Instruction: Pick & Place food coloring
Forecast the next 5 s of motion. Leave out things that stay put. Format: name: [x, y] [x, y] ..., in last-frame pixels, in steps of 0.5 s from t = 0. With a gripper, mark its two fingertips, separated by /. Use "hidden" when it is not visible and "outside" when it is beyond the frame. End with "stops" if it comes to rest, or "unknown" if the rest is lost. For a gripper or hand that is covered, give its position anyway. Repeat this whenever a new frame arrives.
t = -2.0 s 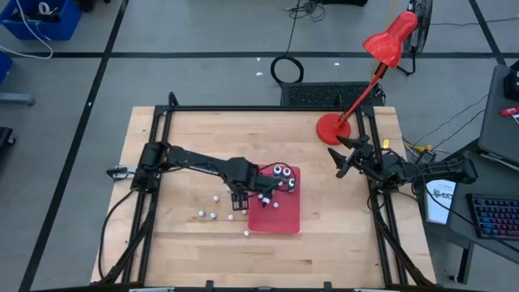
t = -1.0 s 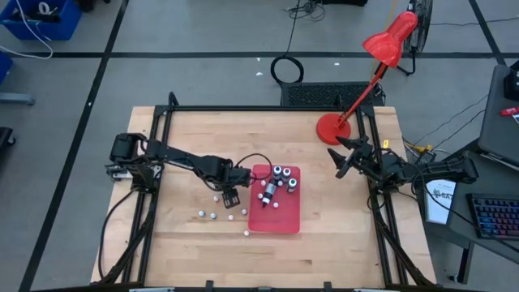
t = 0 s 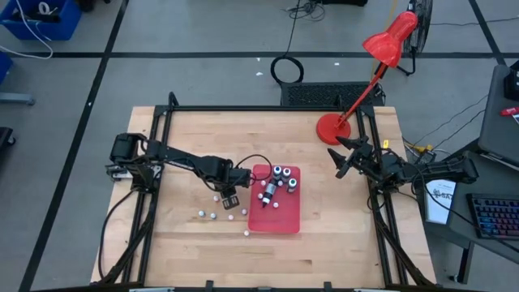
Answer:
robot's left gripper: [229, 187]/[230, 190] [250, 181]/[251, 185] [261, 209]/[260, 213] [258, 207]/[258, 210] [256, 206]/[256, 213] [261, 199]/[262, 212] [233, 191]/[234, 202] [240, 204]/[240, 214] [241, 202]/[241, 212] [241, 205]/[241, 209] [238, 193]/[238, 197]

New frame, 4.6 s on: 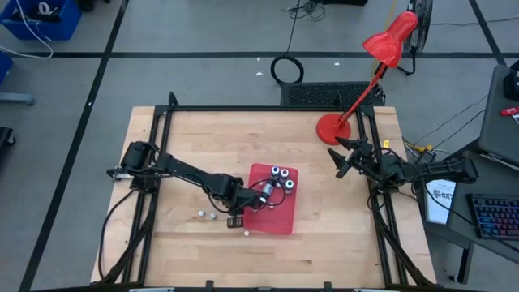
robot's left gripper: [241, 205]/[241, 208] [243, 192]/[244, 195] [268, 211]/[267, 215] [268, 213]/[268, 216] [263, 205]/[262, 218] [254, 214]/[253, 231] [249, 230]/[252, 245] [243, 230]/[247, 242] [244, 225]/[248, 236] [251, 229]/[254, 240] [248, 229]/[251, 239]

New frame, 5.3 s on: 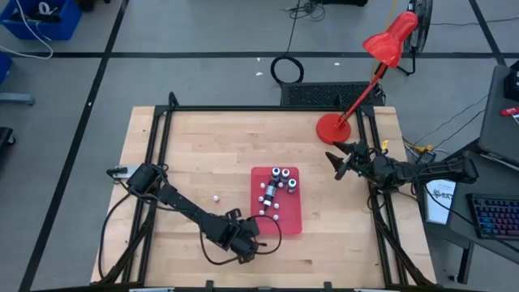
robot's left gripper: [248, 230]/[251, 239] [248, 235]/[249, 239] [251, 239]/[252, 243] [266, 213]/[267, 217] [266, 219]/[267, 222] [265, 221]/[265, 225] [266, 223]/[267, 231] [272, 223]/[273, 234] [242, 220]/[243, 229] [232, 212]/[234, 220] [224, 202]/[226, 213]
robot's right gripper: [326, 152]/[333, 143] [326, 152]/[333, 143] [326, 152]/[333, 144] [326, 152]/[333, 144] [326, 152]/[333, 144] [326, 152]/[333, 144] [326, 152]/[333, 144] [326, 152]/[333, 144] [325, 154]/[331, 145] [323, 157]/[329, 148] [322, 163]/[326, 152]

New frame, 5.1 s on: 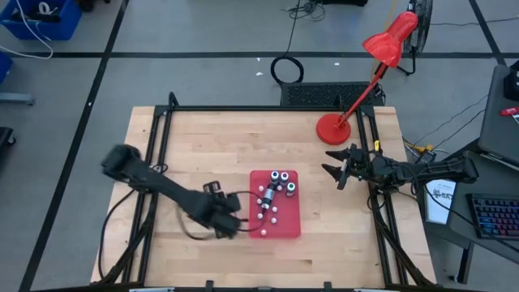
robot's left gripper: [224, 201]/[227, 212] [225, 207]/[228, 216] [231, 210]/[233, 220] [232, 212]/[234, 221] [230, 218]/[231, 221] [257, 203]/[258, 207] [272, 216]/[272, 220] [269, 216]/[269, 220] [267, 220]/[267, 223] [270, 216]/[271, 229] [251, 206]/[252, 221]

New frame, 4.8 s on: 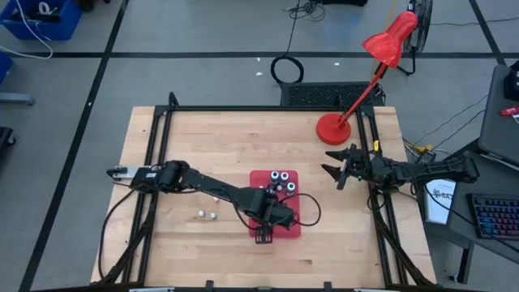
robot's left gripper: [265, 209]/[266, 225] [238, 206]/[238, 219] [221, 198]/[225, 209] [215, 199]/[219, 210] [215, 194]/[218, 204] [216, 198]/[219, 209] [214, 198]/[217, 209] [214, 192]/[217, 202] [214, 192]/[218, 201] [216, 197]/[218, 202] [217, 198]/[218, 201]

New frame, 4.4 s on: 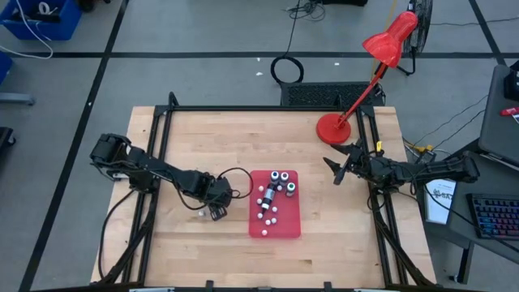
robot's left gripper: [217, 195]/[219, 202] [216, 198]/[217, 201] [244, 191]/[246, 194] [258, 180]/[259, 183] [255, 179]/[256, 182] [255, 184]/[257, 189] [254, 181]/[257, 191] [259, 167]/[262, 175] [244, 195]/[246, 205] [226, 220]/[227, 228] [214, 208]/[216, 216]

